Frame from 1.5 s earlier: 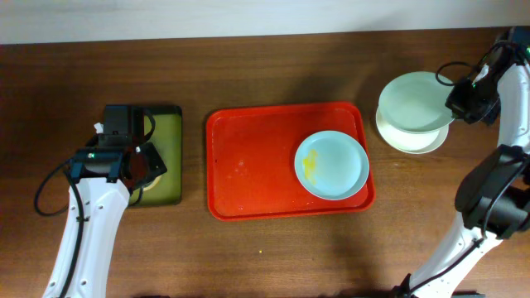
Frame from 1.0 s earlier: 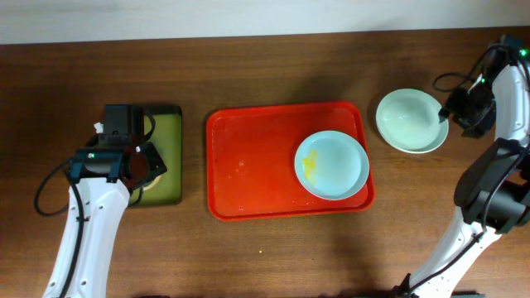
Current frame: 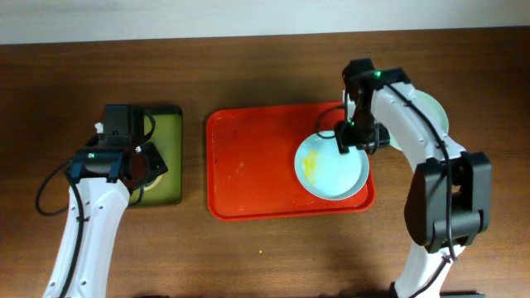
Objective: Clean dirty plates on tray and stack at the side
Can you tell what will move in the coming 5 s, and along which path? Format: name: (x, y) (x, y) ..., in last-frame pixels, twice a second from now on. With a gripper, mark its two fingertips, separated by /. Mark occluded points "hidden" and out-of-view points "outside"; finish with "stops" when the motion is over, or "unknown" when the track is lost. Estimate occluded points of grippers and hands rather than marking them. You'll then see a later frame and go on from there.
light blue plate: (331, 165) (330, 165) (328, 165) (325, 166) (298, 169) (274, 171) (252, 172) (249, 172) stops
green and yellow sponge: (147, 176) (147, 176) (147, 176) (147, 176) (160, 170) (200, 170) (246, 171) (227, 178) (233, 174) (235, 172) (228, 173)
robot's left gripper: (144, 171)/(144, 171) (144, 170)/(144, 170) (144, 170)/(144, 170) (144, 170)/(144, 170) (151, 167)/(151, 167) (202, 157)/(202, 157) (248, 167)/(248, 167) (217, 177)/(217, 177) (240, 165)/(240, 165) (226, 166)/(226, 166) (219, 165)/(219, 165)
robot's right gripper: (344, 152)/(368, 149) (356, 158)/(373, 156) (355, 164)/(366, 164) (352, 163)/(361, 162) (339, 166)/(339, 166) (292, 165)/(292, 165) (285, 168)/(285, 168) (283, 168)/(283, 168) stops

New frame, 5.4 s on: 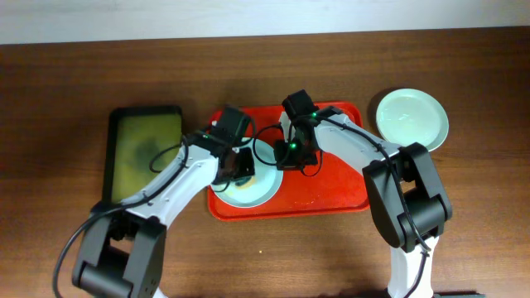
light blue plate: (246, 172) (246, 172) (253, 172) (303, 134) (305, 114) (291, 96) (379, 109) (423, 112) (412, 120) stops
green and yellow sponge: (243, 175) (225, 184) (214, 172) (150, 165) (139, 169) (139, 169) (139, 169) (139, 169) (139, 158) (143, 153) (149, 154)
robot's left gripper: (242, 172)/(242, 172) (215, 181)/(215, 181) (209, 159)/(209, 159) (147, 159)/(147, 159) (133, 162)/(133, 162) (133, 163)/(133, 163) (133, 163)/(133, 163) (134, 163)/(134, 163) (133, 160)/(133, 160) (147, 147)/(148, 146) (144, 160)/(155, 152)
robot's right gripper: (280, 168)/(280, 168) (280, 168)/(280, 168) (286, 168)/(286, 168) (339, 117)/(339, 117) (311, 95)/(311, 95) (324, 100)/(324, 100) (419, 115)/(419, 115) (452, 132)/(453, 132) (411, 119)/(436, 141) (350, 119)/(388, 124) (358, 177)/(404, 167)

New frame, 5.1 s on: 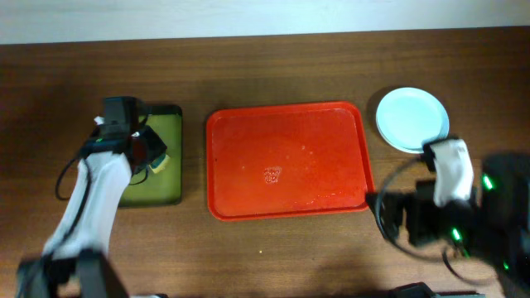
robot's left gripper: (143, 156)/(155, 147) (124, 194)/(161, 166) stops
robot's right gripper: (367, 195)/(414, 184) (385, 264)/(431, 246) (385, 264)/(431, 246) (378, 239)/(424, 218) (352, 193)/(394, 174) (370, 177)/(413, 170) (367, 182)/(408, 177) (367, 182)/(408, 178) (371, 182)/(415, 177) stops

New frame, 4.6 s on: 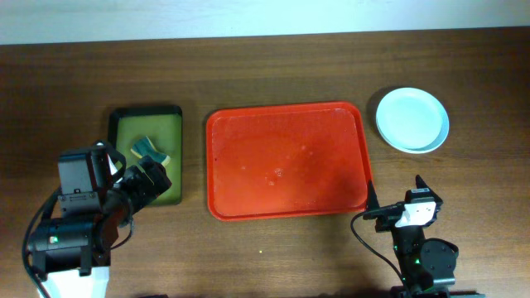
robot's left gripper: (125, 196)/(162, 168) (125, 196)/(162, 168) (139, 184)/(186, 180) (139, 199)/(187, 203) (140, 184)/(188, 188) (143, 184)/(188, 187) (138, 188)/(184, 190) stops

